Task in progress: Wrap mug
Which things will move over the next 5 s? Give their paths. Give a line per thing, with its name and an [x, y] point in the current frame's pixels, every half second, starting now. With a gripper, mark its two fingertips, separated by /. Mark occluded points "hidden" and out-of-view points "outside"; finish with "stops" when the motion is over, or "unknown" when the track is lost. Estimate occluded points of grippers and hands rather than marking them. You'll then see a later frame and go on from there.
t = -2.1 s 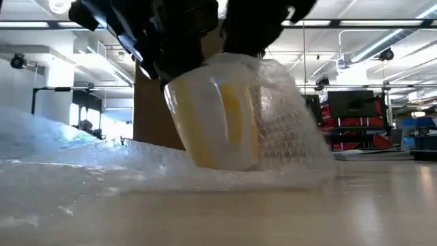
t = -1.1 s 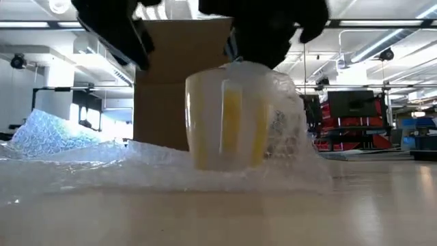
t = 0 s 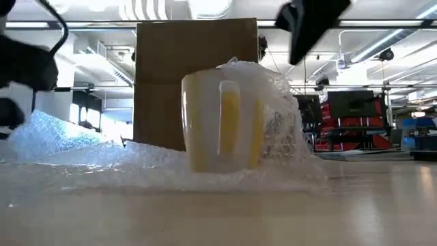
yellow and white striped mug: [225, 120] [225, 120] [221, 121] [216, 124] [216, 124] [216, 124] [217, 124] [217, 124] [217, 124] [220, 124] [223, 124]
clear bubble wrap sheet: [163, 144] [161, 142] [166, 120] [203, 116] [211, 117] [211, 117] [210, 118] [212, 118] [216, 119] [221, 120] [224, 120]
left gripper: [3, 139]/[20, 122] [14, 142]/[23, 133] [50, 105]/[57, 97] [137, 68]/[146, 61] [162, 56]/[173, 50] [169, 52]/[181, 45] [175, 47]/[190, 41] [154, 71]/[170, 60] [163, 83]/[180, 74] [164, 84]/[185, 74] [164, 84]/[191, 72]
right gripper: [292, 65]/[277, 26] [303, 118]/[287, 75] [289, 95]/[275, 69] [282, 104]/[270, 79] [270, 100]/[262, 81] [255, 89]/[254, 80] [241, 79]/[246, 78] [238, 77]/[245, 78] [228, 58]/[235, 59] [227, 49]/[235, 49] [247, 71]/[255, 72]

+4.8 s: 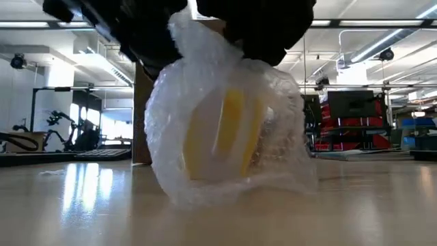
yellow and white striped mug: [225, 124] [221, 124] [218, 124] [212, 124] [220, 123] [225, 123] stops
clear bubble wrap sheet: [225, 120] [222, 121] [219, 121] [214, 123] [214, 124] [212, 123] [211, 121] stops
left gripper: [166, 85]/[191, 74] [161, 82]/[191, 69] [157, 80]/[191, 65] [147, 76]/[179, 62] [154, 81]/[189, 60] [160, 85]/[198, 65] [163, 89]/[203, 70] [160, 89]/[200, 70] [161, 88]/[201, 69] [163, 88]/[202, 68] [157, 82]/[196, 64]
right gripper: [251, 75]/[259, 77] [240, 65]/[248, 66] [229, 54]/[237, 55] [234, 69]/[243, 71] [240, 78]/[248, 80] [234, 70]/[240, 68] [230, 64]/[235, 62] [242, 82]/[251, 83] [250, 62]/[251, 55] [247, 67]/[250, 62] [238, 78]/[246, 79]

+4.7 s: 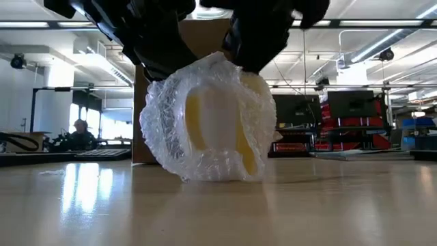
yellow and white striped mug: [225, 124] [226, 124] [227, 124] [228, 124] [228, 124] [229, 124] [230, 124] [235, 124] [239, 124] [244, 124] [249, 124]
clear bubble wrap sheet: [209, 120] [211, 120] [213, 121] [216, 121] [220, 122] [224, 123] [228, 123] [233, 123] [238, 122] [243, 122] [248, 122]
left gripper: [163, 88]/[202, 68] [153, 77]/[192, 60] [144, 67]/[181, 53] [141, 62]/[173, 48] [147, 67]/[167, 48] [153, 71]/[161, 48] [158, 77]/[166, 51] [161, 86]/[185, 60] [165, 95]/[205, 69] [167, 99]/[216, 74] [168, 100]/[220, 75]
right gripper: [242, 79]/[250, 80] [235, 78]/[244, 79] [228, 77]/[237, 78] [223, 78]/[233, 79] [221, 80]/[232, 82] [220, 83]/[230, 84] [219, 85]/[230, 86] [222, 84]/[233, 85] [224, 84]/[235, 84] [231, 83]/[243, 84] [242, 83]/[254, 85]

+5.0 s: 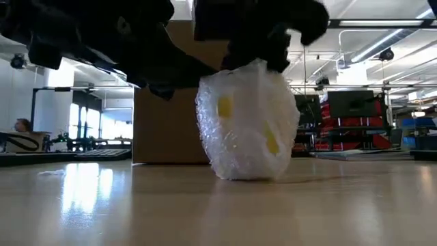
yellow and white striped mug: [249, 124] [249, 124] [248, 124] [248, 124] [252, 124] [250, 69] [234, 1] hidden hidden hidden hidden
clear bubble wrap sheet: [248, 122] [248, 121] [247, 120] [247, 120] [256, 126] [253, 70] [223, 1] [210, 2] hidden hidden hidden
brown cardboard box: [197, 92] [197, 92] [197, 92] [197, 92] [197, 92] [197, 92] [197, 92] [197, 92] [201, 92] [210, 91] [217, 91]
left gripper: [168, 100]/[220, 75] [167, 100]/[218, 76] [166, 101]/[215, 77] [165, 101]/[213, 77] [165, 94]/[215, 64] [137, 59]/[175, 44] [86, 60]/[116, 41] [80, 76]/[111, 54] [79, 77]/[111, 54] [80, 76]/[112, 51] [82, 76]/[115, 51]
right gripper: [242, 83]/[254, 85] [250, 77]/[266, 79] [259, 72]/[277, 72] [268, 66]/[289, 66] [227, 59]/[284, 123] [234, 16]/[284, 67] outside outside [214, 45]/[236, 53] [217, 25]/[233, 36] [230, 10]/[244, 22]

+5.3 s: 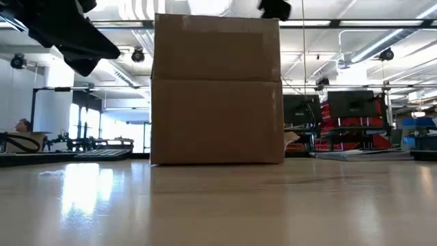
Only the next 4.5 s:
left gripper: [85, 77]/[120, 55] [89, 75]/[122, 55] [94, 86]/[126, 68] [86, 100]/[118, 84] [79, 113]/[110, 99] [79, 112]/[110, 92] [82, 106]/[111, 80] [84, 102]/[112, 72] [84, 108]/[113, 83] [84, 112]/[114, 91]
right gripper: [261, 17]/[285, 20] [303, 30]/[333, 38] [314, 44]/[345, 69] [322, 63]/[356, 90] [330, 82]/[367, 110] [332, 81]/[369, 110] [334, 75]/[369, 106] [335, 70]/[369, 102] stops

